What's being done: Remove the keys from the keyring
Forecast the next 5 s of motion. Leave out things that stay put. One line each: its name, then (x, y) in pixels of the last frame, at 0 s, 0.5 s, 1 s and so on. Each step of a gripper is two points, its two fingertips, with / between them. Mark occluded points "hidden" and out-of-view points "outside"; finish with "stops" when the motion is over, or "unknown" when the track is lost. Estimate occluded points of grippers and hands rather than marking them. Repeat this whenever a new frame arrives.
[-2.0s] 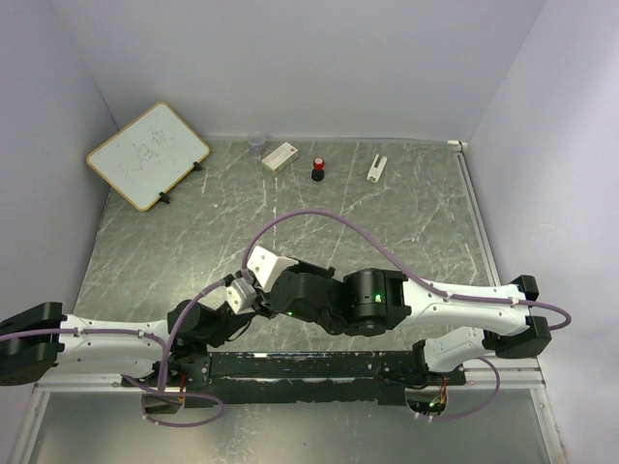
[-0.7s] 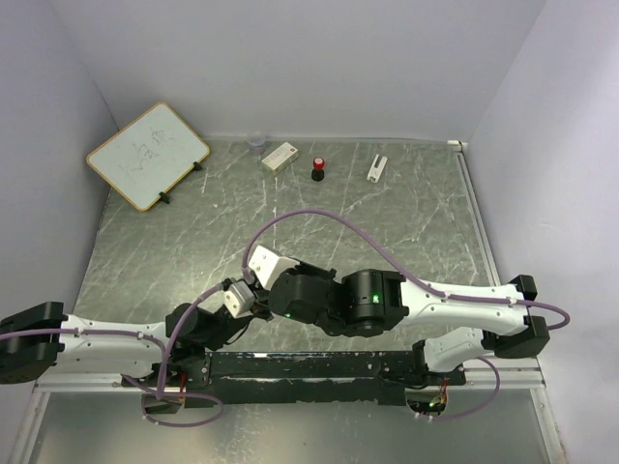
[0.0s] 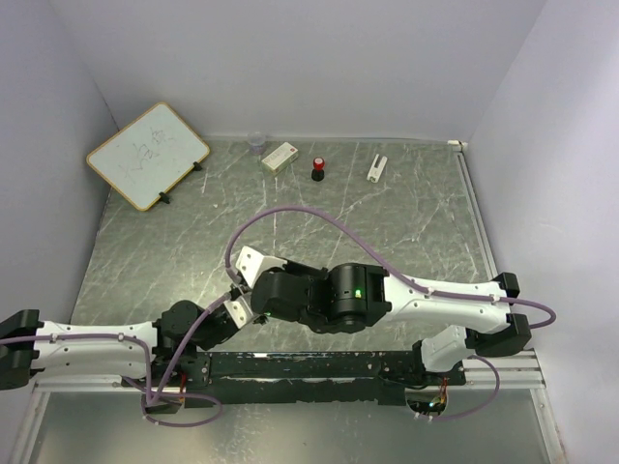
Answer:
metal keyring with keys: hidden hidden hidden hidden hidden hidden (278, 326) (281, 322) (283, 329) (285, 335) (288, 319)
green-tagged key: hidden hidden hidden hidden (273, 327) (273, 331) (273, 336) (278, 334) (278, 337) (277, 343) (281, 332)
robot's left gripper: (295, 277)/(296, 279) (289, 272)/(291, 273) (291, 269)/(292, 270) (298, 276)/(299, 277) (291, 296)/(291, 297) (290, 313)/(290, 315) (288, 318)/(288, 319) (293, 313)/(293, 314) (290, 323)/(290, 324) (278, 332)/(278, 333) (289, 308)/(289, 309)
robot's right gripper: (296, 272)/(297, 270) (296, 264)/(296, 262) (294, 259)/(295, 258) (300, 267)/(301, 265) (294, 289)/(295, 287) (292, 307)/(292, 305) (290, 308)/(290, 306) (290, 300)/(291, 298) (284, 311)/(284, 309) (275, 298)/(276, 296) (310, 229)/(312, 228)

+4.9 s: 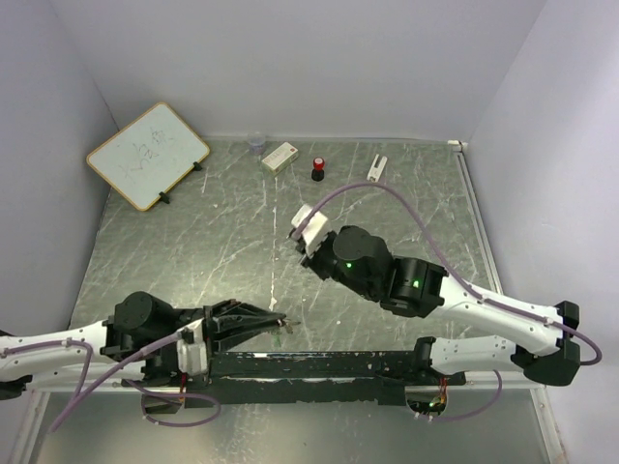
metal keyring with keys: (286, 324) (296, 296) (307, 269) (302, 240) (294, 228) (287, 239) (284, 234) (284, 224) stops
green-tagged key: (279, 337) (293, 311) (308, 285) (307, 262) (283, 243) (287, 255) (283, 252) (280, 245) (274, 248) (274, 248) hidden
robot's left gripper: (286, 318)/(286, 319) (287, 269)/(288, 270) (312, 240)/(313, 241) (303, 209)/(303, 210) (299, 210)/(299, 210) (295, 221)/(296, 222) (293, 215)/(294, 215) (289, 203)/(290, 203) stops
robot's right gripper: (298, 243)/(299, 242) (356, 206)/(358, 206) (364, 218)/(366, 218) (365, 228)/(367, 228) (355, 232)/(356, 232) (348, 229)/(360, 228) (325, 239)/(337, 234) (296, 257)/(306, 247) (286, 254)/(296, 242) (277, 252)/(285, 242) (274, 247)/(281, 239)

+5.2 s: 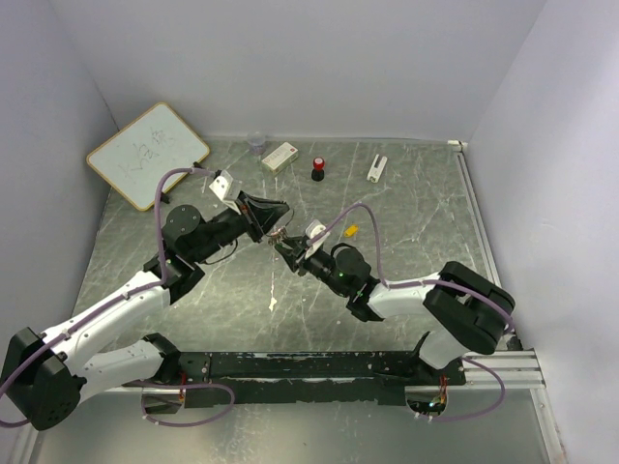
metal keyring with keys: (282, 227) (282, 228) (286, 231) (298, 232) (298, 242) hidden (296, 266) hidden (279, 258) (280, 259) (287, 268)
green-tagged key: hidden hidden (295, 237) (313, 222) hidden hidden hidden hidden hidden hidden hidden
robot's left gripper: (286, 205)/(286, 205) (287, 204)/(287, 204) (275, 208)/(286, 216) (271, 222)/(284, 234) (273, 226)/(285, 240) (274, 229)/(288, 250) (285, 237)/(293, 251) (294, 241)/(303, 255) (283, 232)/(298, 250) stops
robot's right gripper: (275, 245)/(280, 239) (276, 244)/(277, 243) (303, 235)/(304, 235) (318, 223)/(319, 222) (306, 229)/(307, 228) (302, 236)/(303, 235) (300, 240)/(301, 239) (299, 242)/(301, 241) (298, 244)/(300, 242) (296, 246)/(298, 245) (295, 247)/(296, 246)

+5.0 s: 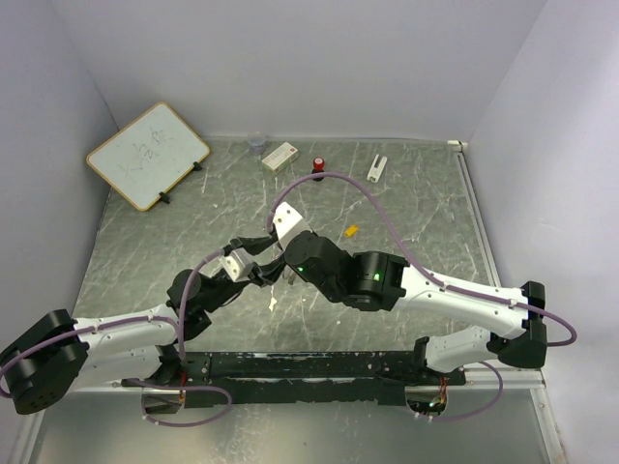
robot's left gripper: (284, 235)/(295, 251) (283, 238)/(296, 256) (288, 241)/(300, 258) (282, 237)/(297, 252) (280, 238)/(293, 250) (285, 245)/(291, 251) (288, 248)/(291, 252) (290, 251)/(291, 251) (289, 250)/(290, 251) (283, 242)/(283, 243) (279, 241)/(280, 242)

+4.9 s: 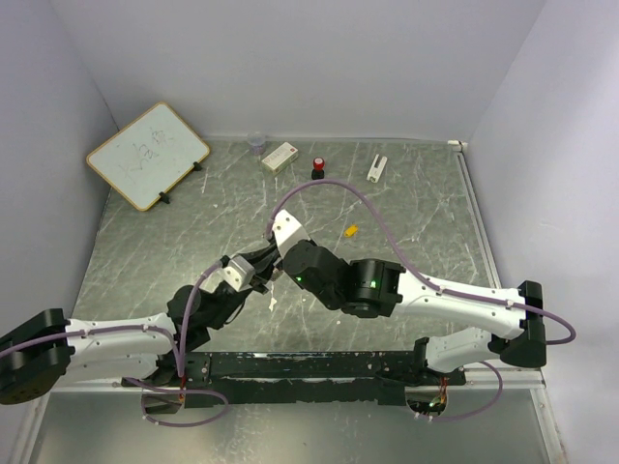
metal keyring with keys: (278, 266) (276, 264) (272, 265) (271, 265) (268, 262) (273, 255) (281, 250) hidden (281, 262) hidden (264, 267)
robot's left gripper: (280, 242)/(281, 243) (278, 242)/(279, 242) (276, 242)/(277, 243) (273, 244)/(274, 244) (268, 239)/(268, 239) (268, 242)/(270, 244) (274, 249)/(281, 256) (269, 239)/(275, 242) (270, 250)/(272, 251) (273, 250)/(282, 258) (267, 252)/(279, 265)
robot's right gripper: (291, 255)/(292, 253) (287, 257)/(289, 255) (283, 258)/(285, 257) (288, 255)/(289, 254) (285, 259)/(286, 257) (295, 241)/(296, 240) (302, 238)/(303, 237) (300, 240)/(301, 239) (292, 239)/(293, 238) (285, 242)/(286, 241) (282, 248)/(283, 247)

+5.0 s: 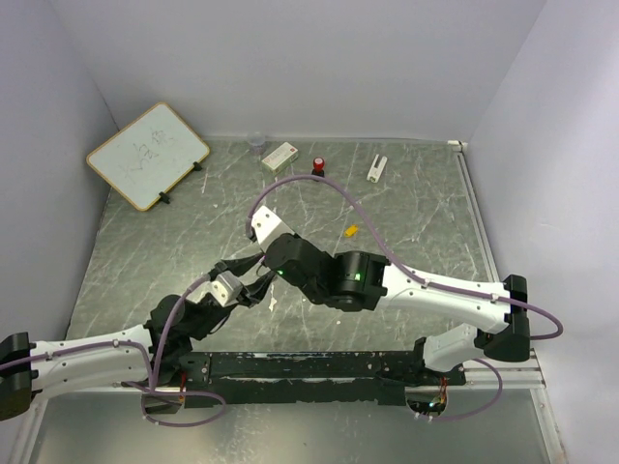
metal keyring with keys: (264, 267) hidden hidden (268, 281) hidden hidden hidden hidden (262, 269) (263, 262) (263, 256)
robot's left gripper: (267, 252)/(279, 265) (267, 250)/(279, 263) (270, 252)/(278, 260) (272, 252)/(277, 258) (271, 251)/(276, 256) (272, 254)/(274, 255) (273, 255)/(273, 255) (265, 247)/(265, 247) (264, 246)/(264, 246) (263, 246)/(263, 246) (256, 241)/(256, 241)
robot's right gripper: (282, 248)/(283, 247) (279, 252)/(280, 251) (277, 255)/(278, 254) (278, 255)/(279, 254) (279, 255)/(280, 254) (279, 254)/(280, 253) (279, 254)/(280, 253) (279, 256)/(280, 255) (277, 261)/(279, 260) (274, 255)/(275, 254) (290, 256)/(291, 255)

